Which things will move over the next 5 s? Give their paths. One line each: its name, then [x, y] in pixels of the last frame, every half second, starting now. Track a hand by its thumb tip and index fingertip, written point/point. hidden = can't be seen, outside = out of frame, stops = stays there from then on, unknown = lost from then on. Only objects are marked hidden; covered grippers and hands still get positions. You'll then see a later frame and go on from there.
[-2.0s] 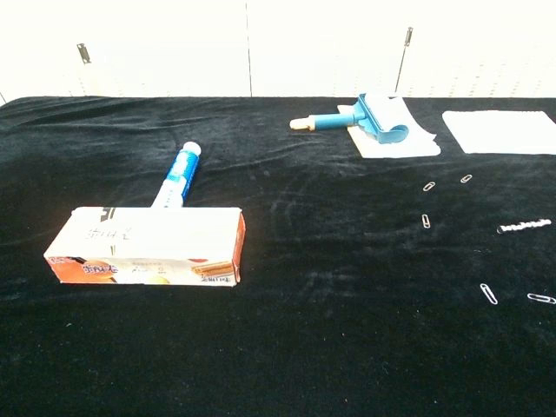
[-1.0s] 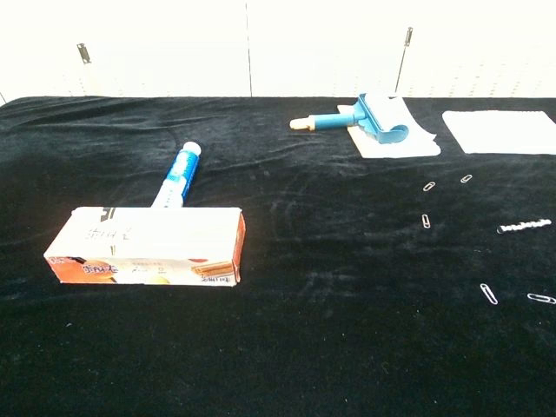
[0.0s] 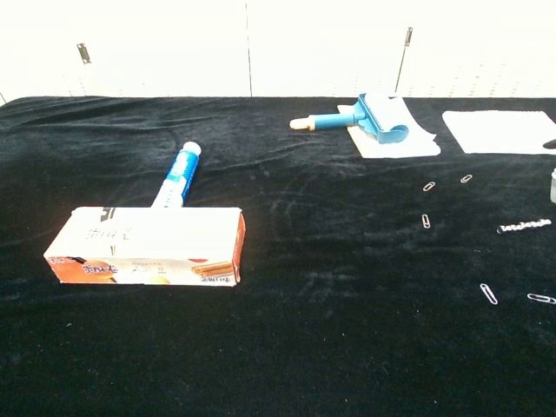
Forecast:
silver magnetic bead stick: [524, 227] [524, 227] [524, 227] [523, 226] [522, 225] [521, 224] [519, 220] [519, 212] [516, 205] [508, 194] [486, 188]
right robot hand: [554, 220]/[554, 203] [554, 227]/[546, 212] [549, 229]/[540, 216] [543, 229]/[536, 218] [539, 228]/[534, 219] [537, 226]/[532, 218] [535, 222]/[531, 214] [537, 212]/[533, 204] [533, 202]/[530, 193] [524, 188]/[521, 179] [501, 181]/[497, 172]

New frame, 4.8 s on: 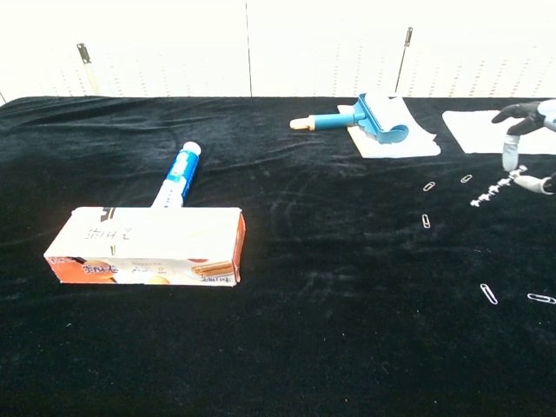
silver magnetic bead stick: [499, 186] [468, 191] [447, 191] [466, 175] [459, 171] [451, 167] [468, 159] [483, 161] [486, 163] [483, 161] [491, 171]
metal paper clip: [426, 221] [425, 220] [429, 216] [447, 200] [443, 194] [437, 189] [452, 181] [466, 183] [471, 184] [466, 182] [472, 198]
metal paper clip: [429, 186] [429, 186] [429, 186] [429, 186] [430, 185] [433, 182] [448, 174] [462, 176] [467, 177] [463, 175] [466, 189]
right robot hand: [514, 179]/[510, 170] [481, 183]/[477, 175] [458, 184]/[454, 176] [477, 169]/[474, 160] [469, 162]/[467, 155] [462, 159]/[460, 152] [480, 150]/[480, 143] [495, 152]/[494, 146] [497, 154]/[497, 147] [495, 151]/[494, 144] [506, 162]/[502, 154]

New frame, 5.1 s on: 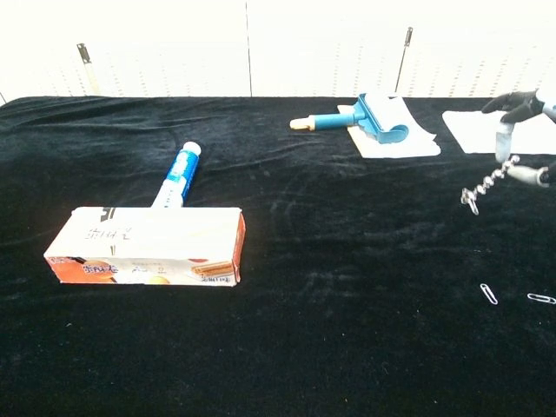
silver magnetic bead stick: [493, 178] [488, 223] [494, 254] [502, 262] [506, 268] [491, 224] [473, 171] [467, 161] [469, 176] [471, 185] [471, 185]
metal paper clip: [473, 207] [466, 254] [474, 285] [481, 294] [483, 298] [469, 255] [453, 198] [448, 186] [466, 197] [477, 204] [477, 203]
metal paper clip: [466, 197] [458, 244] [464, 274] [472, 282] [473, 288] [460, 243] [447, 189] [443, 177] [457, 191] [464, 199] [464, 199]
metal paper clip: [467, 195] [461, 241] [467, 270] [473, 279] [475, 283] [463, 240] [449, 188] [446, 177] [460, 190] [468, 198] [467, 198]
metal paper clip: [489, 294] [489, 294] [489, 294] [490, 294] [493, 298] [479, 254] [462, 199] [456, 186] [470, 193] [477, 197] [477, 196]
right robot hand: [507, 170]/[502, 162] [502, 217]/[495, 208] [509, 249]/[500, 238] [516, 258]/[507, 247] [522, 265]/[513, 254] [506, 218]/[499, 208] [486, 162]/[482, 155] [479, 152]/[476, 143] [494, 149]/[477, 101] [504, 148]/[478, 76] outside

